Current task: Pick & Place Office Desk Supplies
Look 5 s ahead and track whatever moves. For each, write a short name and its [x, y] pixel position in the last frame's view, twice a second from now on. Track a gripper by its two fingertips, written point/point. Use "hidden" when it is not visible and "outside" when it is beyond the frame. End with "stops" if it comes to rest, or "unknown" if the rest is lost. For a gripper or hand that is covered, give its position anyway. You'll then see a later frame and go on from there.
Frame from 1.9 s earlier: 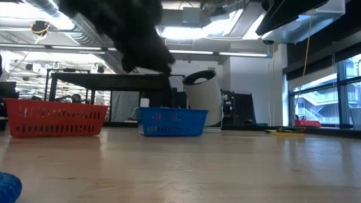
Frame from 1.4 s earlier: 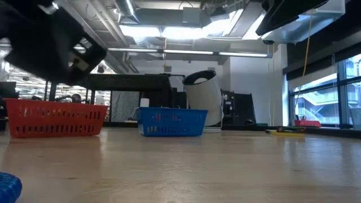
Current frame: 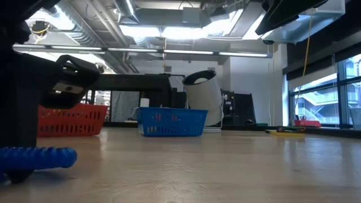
blue coiled cord: [33, 158] [117, 94] hidden [174, 39] [162, 87] [159, 105] hidden hidden hidden hidden hidden
robot's left gripper: outside [113, 112]/[110, 112] outside [195, 34]/[196, 32] [173, 87]/[174, 87] [170, 105]/[171, 105] [169, 106]/[173, 106] [175, 90]/[180, 89] [180, 60]/[185, 56] [182, 57]/[187, 52] [182, 56]/[186, 52]
robot's right gripper: [271, 25]/[258, 34] [271, 25]/[258, 34] [271, 24]/[258, 34] [271, 25]/[258, 34] [271, 26]/[259, 35] [292, 68]/[281, 65] [298, 94]/[295, 86] [295, 117]/[295, 111] [283, 122]/[286, 119] [281, 131]/[284, 126] [286, 134]/[287, 132]

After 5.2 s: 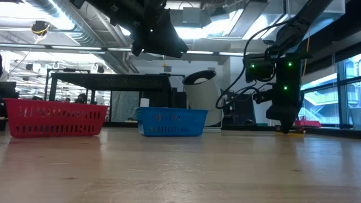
yellow Crayola crayon box: [289, 131] [285, 123] [271, 95] [257, 68] [240, 39] [240, 36] [238, 38] [201, 33] [138, 14] hidden hidden
robot's left gripper: [182, 56]/[187, 52] [182, 53]/[186, 49] [188, 43]/[191, 38] [224, 28]/[229, 20] [238, 33]/[245, 24] [243, 25]/[244, 24] [243, 25]/[244, 23] [215, 47]/[216, 46] outside outside outside
robot's right gripper: [287, 133]/[287, 133] [283, 125]/[283, 124] [280, 92]/[279, 92] [274, 49]/[274, 50] [263, 17]/[263, 17] [260, 16]/[260, 17] [264, 4]/[253, 16] outside/[257, 14] outside/[261, 16] stops

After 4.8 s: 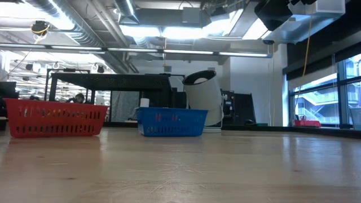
red plastic basket: [56, 118] [56, 118] [56, 118] [56, 118] [56, 118] [56, 118] [56, 118] [52, 118] [44, 117] [68, 89] [112, 51]
robot's left gripper: outside outside outside outside outside outside [12, 88]/outside [14, 106]/outside [13, 113]/[12, 114] [47, 85]/[46, 86] [109, 43]/[109, 43]
robot's right gripper: outside/[262, 16] outside/[262, 16] [281, 10]/[259, 29] [274, 18]/[251, 36] [271, 14]/[249, 32] [268, 9]/[245, 27] stops

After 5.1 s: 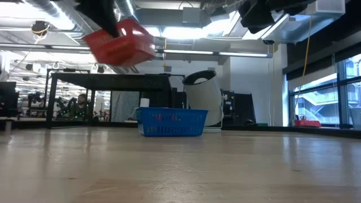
red plastic basket: [120, 43] [109, 56] [92, 59] [86, 61] [85, 62] stops
robot's left gripper: [117, 38]/[117, 38] [105, 51]/[105, 51] [91, 56]/[91, 56] [86, 60]/[86, 60] [87, 60]/[86, 60] [85, 58]/[83, 59] [101, 42]/[100, 42] [119, 45]/[122, 44] [129, 53]/[132, 53] [131, 75]/[131, 76] [129, 101]/[124, 103]

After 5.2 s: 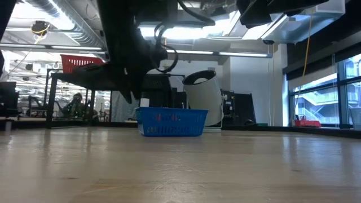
blue plastic basket: [171, 122] [173, 122] [173, 122] [172, 105] [171, 88] [168, 61] [152, 49] [137, 56] [131, 59] stops
robot's left gripper: [136, 99]/[130, 102] [143, 109]/[138, 111] [144, 114]/[138, 115] [139, 122]/[139, 122] [150, 103]/[149, 104] [161, 58]/[161, 58] [150, 44]/[150, 44] [142, 55]/[142, 55] stops

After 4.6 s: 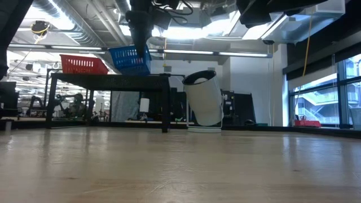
blue plastic basket: [130, 60] [130, 60] [130, 60] [130, 60] [126, 63] [122, 64] stops
robot's left gripper: [141, 57]/[141, 57] [141, 57]/[141, 57] [141, 57]/[141, 57] [141, 58]/[141, 58] [133, 65]/[133, 65] [130, 67]/[130, 66] [128, 66]/[128, 66] [128, 66]/[128, 66] [129, 65]/[128, 65] [128, 38]/[127, 37] outside

